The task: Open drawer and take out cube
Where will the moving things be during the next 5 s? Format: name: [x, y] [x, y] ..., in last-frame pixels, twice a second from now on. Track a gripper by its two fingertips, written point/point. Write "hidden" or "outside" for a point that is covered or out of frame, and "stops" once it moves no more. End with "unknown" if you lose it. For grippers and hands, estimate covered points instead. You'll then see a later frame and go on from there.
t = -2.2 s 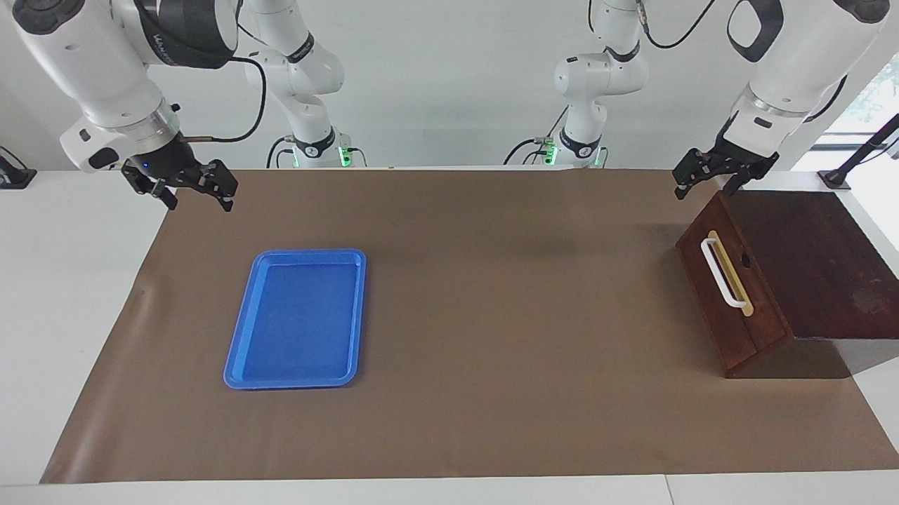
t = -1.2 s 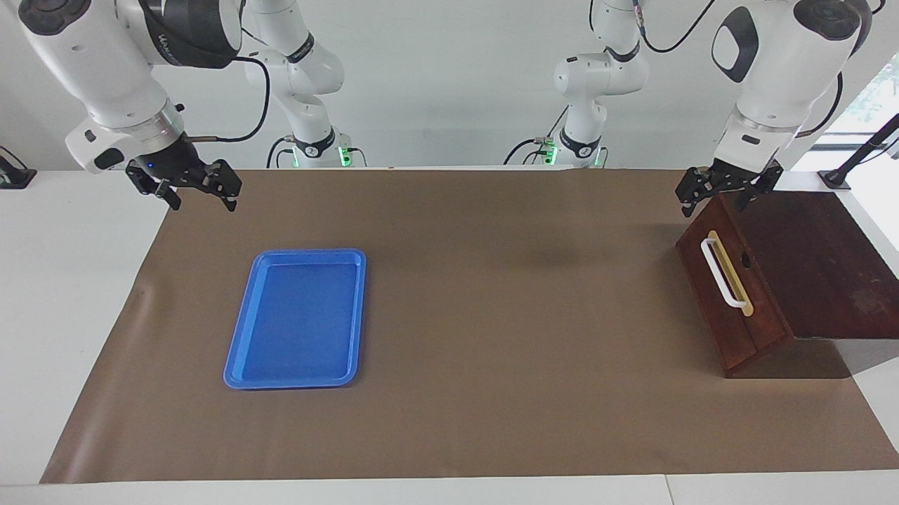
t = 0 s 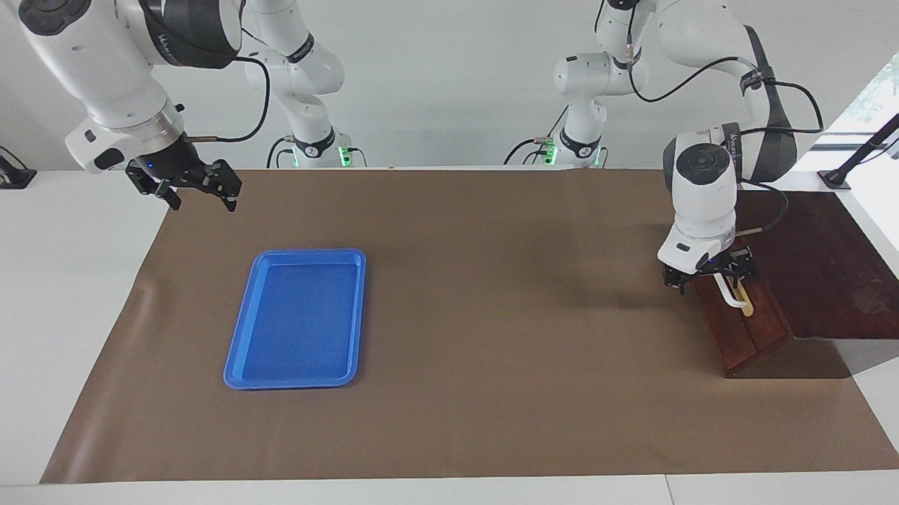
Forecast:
wooden drawer with white handle: [782, 278] [781, 278] [766, 279] [726, 279] [709, 278] stops
yellow cube: hidden hidden [748, 265] [712, 265] [695, 265] stops
robot's left gripper: [685, 291]/[733, 285] [685, 293]/[732, 287] [665, 300]/[710, 292] [619, 302]/[662, 293] [608, 302]/[651, 292] [630, 292]/[668, 273] [731, 281]/[737, 247] [725, 281]/[713, 245] [715, 284]/[698, 249] [712, 283]/[696, 252] [717, 281]/[706, 261]
robot's right gripper: [179, 206]/[231, 207] [179, 206]/[231, 207] [179, 206]/[231, 207] [179, 206]/[231, 207] [179, 206]/[231, 207] [179, 206]/[231, 207] [177, 206]/[229, 208] [175, 209]/[227, 210] [164, 216]/[211, 225] [220, 212]/[235, 242] [269, 218]/[268, 254]

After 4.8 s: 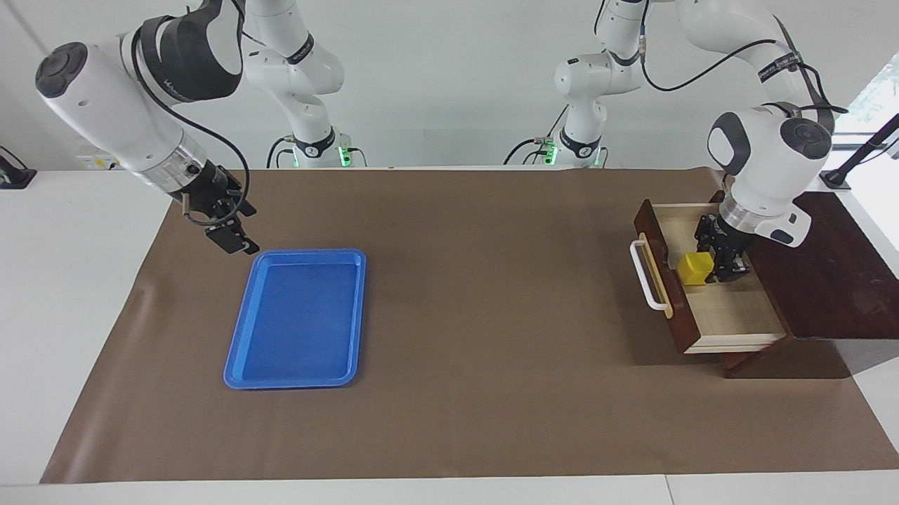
yellow cube: [695, 268] [704, 257] [639, 248] [563, 251] [531, 252] [491, 247] stops
robot's left gripper: [712, 281]/[701, 261] [721, 269]/[710, 248] [657, 259]/[645, 237] [580, 261]/[568, 240] [530, 261]/[519, 240] [507, 259]/[497, 239] stops
robot's right gripper: [255, 216]/[257, 251] [288, 236]/[286, 272] [338, 243]/[339, 280] [377, 239]/[379, 277] [397, 235]/[404, 273] [392, 237]/[399, 273] [400, 243]/[407, 280] [450, 258]/[462, 294] [463, 248]/[478, 283] [484, 237]/[500, 270] [486, 239]/[502, 271]

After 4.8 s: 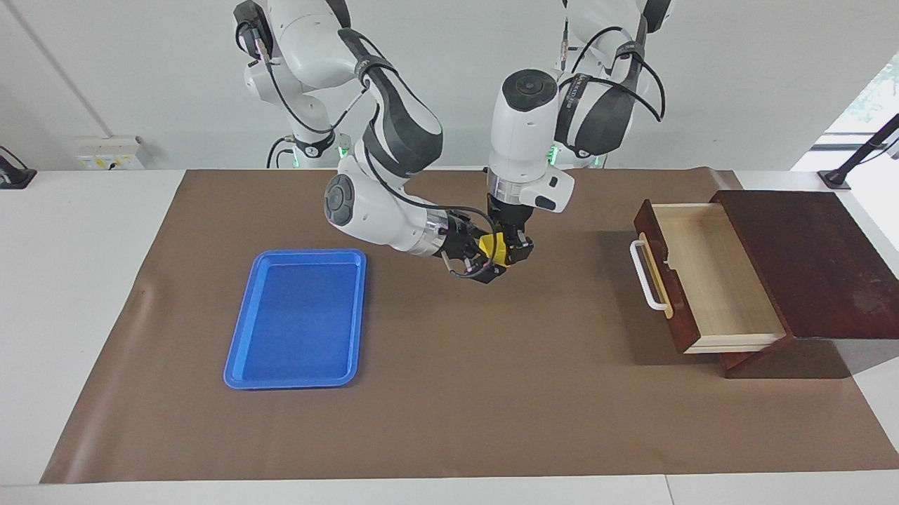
wooden drawer with white handle: [709, 278] [709, 278] [709, 278] [709, 278] [709, 278] [709, 278] [722, 278] [760, 277] [784, 277] stops
yellow cube: [493, 250] [493, 250] [493, 250] [497, 253] [473, 270] [378, 304] [332, 316] [310, 315] [297, 312] stops
robot's left gripper: [510, 262]/[500, 243] [510, 262]/[500, 243] [511, 263]/[500, 244] [516, 266]/[502, 241] [584, 277]/[563, 242] [644, 287]/[626, 251] [695, 287]/[678, 251] [754, 283]/[735, 248] [740, 276]/[733, 240] [705, 216]/[730, 192] [692, 179]/[731, 167]
robot's right gripper: [486, 239]/[502, 271] [486, 242]/[500, 271] [489, 248]/[498, 269] [490, 250]/[498, 271] [477, 260]/[484, 282] [375, 298]/[375, 323] [323, 309]/[317, 334] [305, 310]/[299, 333] [301, 303]/[296, 324] stops

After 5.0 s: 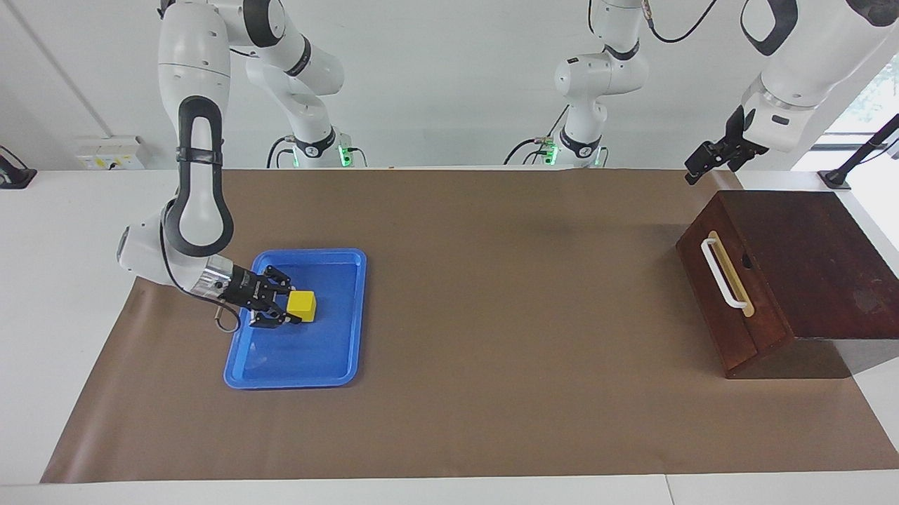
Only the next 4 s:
robot's left gripper: [691, 177]/[731, 165] [680, 173]/[722, 168] [680, 173]/[722, 167] [681, 172]/[723, 166] [679, 175]/[721, 169] stops
robot's right gripper: [304, 301]/[301, 321] [302, 290]/[298, 324] [306, 275]/[309, 306] [271, 231]/[284, 259] [235, 173]/[276, 186] [201, 189]/[252, 185] [195, 187]/[246, 184] [189, 188]/[240, 187] [191, 190]/[241, 191]

